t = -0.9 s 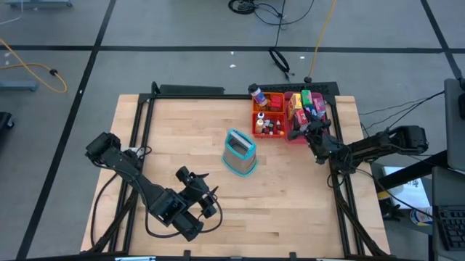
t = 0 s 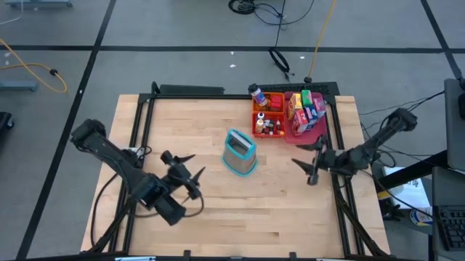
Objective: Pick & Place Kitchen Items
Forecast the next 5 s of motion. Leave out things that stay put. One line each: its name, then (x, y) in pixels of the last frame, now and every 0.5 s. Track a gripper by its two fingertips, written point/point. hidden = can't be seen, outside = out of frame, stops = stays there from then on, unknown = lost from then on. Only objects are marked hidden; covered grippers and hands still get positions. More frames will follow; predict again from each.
robot's left gripper: (197, 156)/(206, 168) (195, 150)/(199, 162) (187, 150)/(189, 161) stops
robot's right gripper: (292, 156)/(295, 144) (302, 167)/(302, 156) (304, 166)/(304, 155) (299, 164)/(300, 155) (302, 169)/(300, 160) (298, 153)/(299, 145) (300, 130)/(305, 125) stops

